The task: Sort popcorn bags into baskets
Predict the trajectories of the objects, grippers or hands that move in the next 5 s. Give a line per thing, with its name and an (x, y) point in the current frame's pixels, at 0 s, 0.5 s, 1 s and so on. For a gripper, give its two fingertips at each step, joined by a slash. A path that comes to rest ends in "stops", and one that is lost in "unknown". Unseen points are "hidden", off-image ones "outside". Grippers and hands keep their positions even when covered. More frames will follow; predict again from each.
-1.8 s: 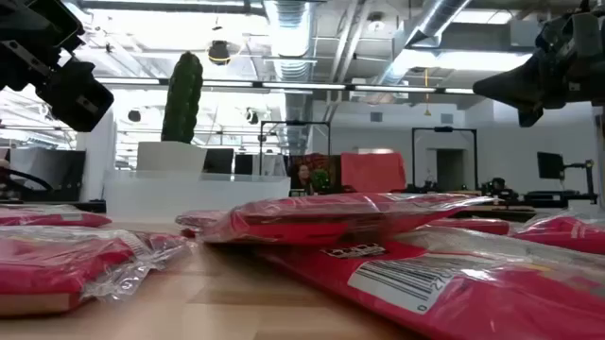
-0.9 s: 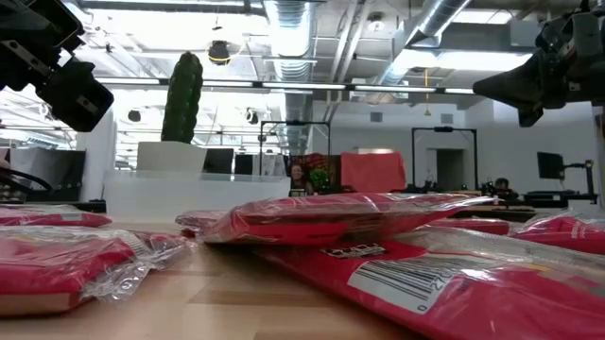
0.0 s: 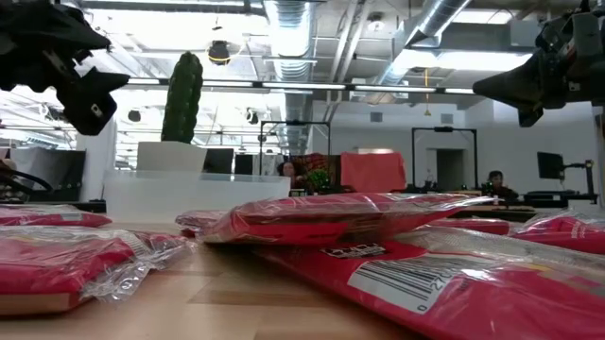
red popcorn bag: (45, 217) (45, 217) (45, 217) (45, 217) (45, 217) (45, 217) (45, 217) (45, 218) (53, 213) (102, 188) (175, 152)
robot's left gripper: (129, 75)/(109, 44) (146, 88)/(140, 59) (148, 1)/outside outside/(25, 13) outside outside outside outside outside outside (111, 108)/(111, 108)

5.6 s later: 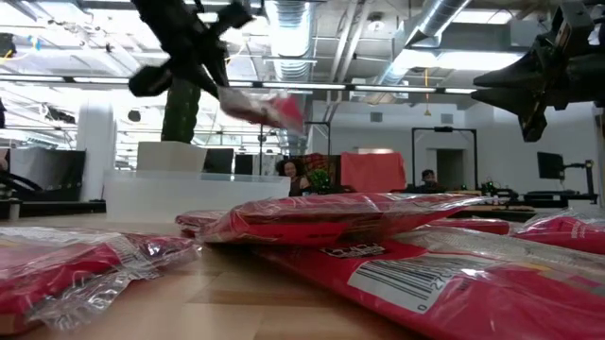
red popcorn bag: (262, 109) (254, 134) (245, 160) (242, 183) (237, 200) (232, 208) (232, 208) (232, 208) hidden hidden hidden
red popcorn bag: (248, 224) (248, 224) (248, 224) (244, 224) (242, 224) (242, 224) (242, 224) (246, 224) (273, 220) (285, 187) (248, 136)
robot's left gripper: (234, 103)/(234, 103) (215, 130)/(215, 130) (219, 153)/(219, 153) (236, 171)/(243, 168) (231, 152)/(255, 133) (174, 111)/(204, 88) (154, 171)/(198, 151) (176, 230)/(226, 210) (212, 248)/(222, 243) (236, 199)/(236, 199) (246, 81)/(246, 81)

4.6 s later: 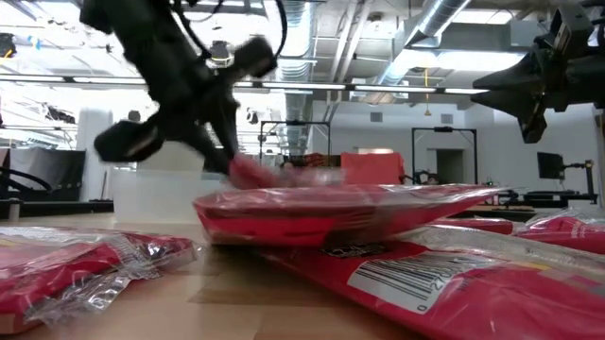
red popcorn bag: (286, 179) (238, 126) (187, 134) (166, 169) (166, 202) (166, 209) stops
robot's left gripper: (243, 172)/(243, 172) (229, 86)/(229, 86) (149, 123)/(149, 123) (148, 152)/(148, 152) (152, 153)/(156, 153) (221, 127)/(239, 113) (264, 168)/(287, 149) (275, 175)/(296, 157) (301, 191)/(321, 170) (307, 222)/(328, 202) (317, 221)/(335, 201)
robot's right gripper: (474, 86)/(471, 100) (473, 87)/(471, 99) (473, 88)/(471, 100) (473, 88)/(471, 100) (473, 88)/(471, 100) (473, 88)/(471, 100) (472, 128)/(472, 136) (457, 170)/(457, 170) (436, 194)/(436, 194) (425, 219)/(425, 220) (394, 214)/(394, 214)

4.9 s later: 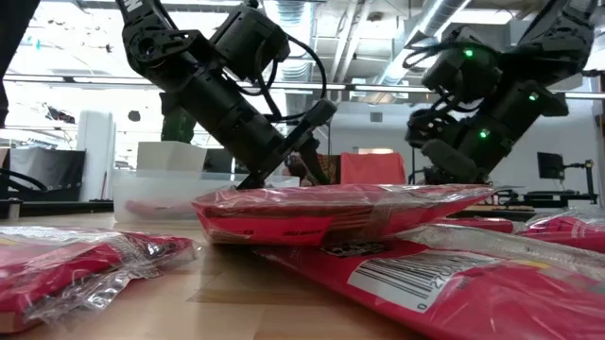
red popcorn bag: hidden hidden hidden hidden hidden (301, 104) (253, 161) (246, 185) (250, 196) stops
red popcorn bag: (458, 228) (458, 228) (458, 228) (464, 228) (475, 228) (484, 229) stops
robot's left gripper: (317, 221)/(336, 200) (318, 221)/(337, 200) (309, 229)/(329, 209) (320, 222)/(332, 208) (344, 158)/(344, 157) (272, 104)/(273, 104) (243, 154)/(243, 154) (235, 168)/(237, 166) (232, 193)/(250, 180) (215, 153)/(234, 136) (268, 119)/(286, 87)
robot's right gripper: (404, 223)/(405, 223) (390, 212)/(391, 212) (389, 225)/(390, 225) (380, 222)/(381, 222) (393, 155)/(393, 156) (392, 147)/(393, 148) (391, 148)/(392, 149) (391, 148)/(392, 149) (391, 148)/(392, 149) (392, 147)/(393, 149) (456, 164)/(455, 165)

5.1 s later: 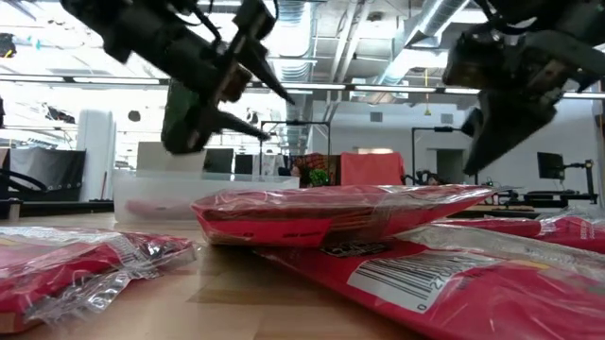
red popcorn bag: (484, 229) (484, 229) (416, 228) hidden hidden hidden hidden (220, 83) (194, 97) (181, 111) (184, 113)
red popcorn bag: (336, 215) (336, 215) (323, 219) (282, 221) stops
robot's left gripper: (276, 135)/(295, 102) (280, 189)/(305, 157) (270, 221)/(297, 192) (282, 246)/(311, 217) (295, 234)/(299, 230) (313, 169)/(313, 169) (311, 83)/(311, 83) (224, 23)/(225, 23) (185, 55)/(185, 55) (184, 65)/(184, 65) (189, 64)/(189, 64)
robot's right gripper: (469, 172)/(468, 173) (513, 185)/(512, 186) (491, 243)/(490, 243) (458, 240)/(458, 241) (447, 237)/(447, 238) (455, 212)/(455, 213) (453, 184)/(454, 185) (449, 185)/(450, 185) (439, 181)/(440, 182) (438, 181)/(439, 182) (434, 178)/(434, 178)

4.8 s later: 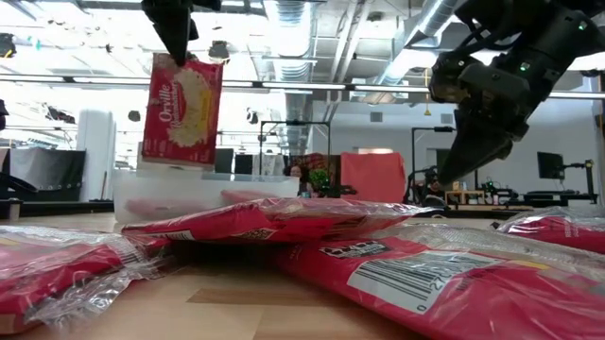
red popcorn bag: (166, 209) (166, 209) (166, 209) (166, 209) (165, 210) (165, 210) (165, 210) (165, 210) (164, 210) (144, 210) (112, 211)
red popcorn bag: (251, 200) (251, 200) (251, 200) (251, 201) (251, 202) (251, 202) (251, 202) (251, 202) (250, 202) (233, 202) (207, 203)
red popcorn bag: (182, 112) (186, 113) (196, 104) (193, 145) (187, 190) (187, 202) (187, 202) (187, 202) (187, 202) (168, 202) (137, 203)
translucent plastic basket: (205, 197) (205, 197) (205, 197) (204, 197) (203, 197) (203, 197) (203, 197) (203, 197) (203, 197) (187, 197) (159, 197)
robot's left gripper: (186, 65)/(186, 65) (190, 64)/(190, 64) (196, 66)/(196, 66) (196, 40)/(196, 40) (189, 74)/(189, 74) (194, 118)/(190, 113) (250, 152)/(252, 153) (237, 185)/(237, 185) (252, 174)/(252, 174) (207, 199)/(207, 199) (168, 194)/(168, 194)
robot's right gripper: (437, 180)/(437, 181) (433, 177)/(434, 178) (432, 176)/(432, 177) (432, 176)/(432, 177) (430, 174)/(431, 175) (405, 161)/(408, 165) (399, 163)/(403, 168) (399, 163)/(403, 168) (399, 163)/(403, 168) (399, 164)/(403, 168) (356, 126)/(360, 133)

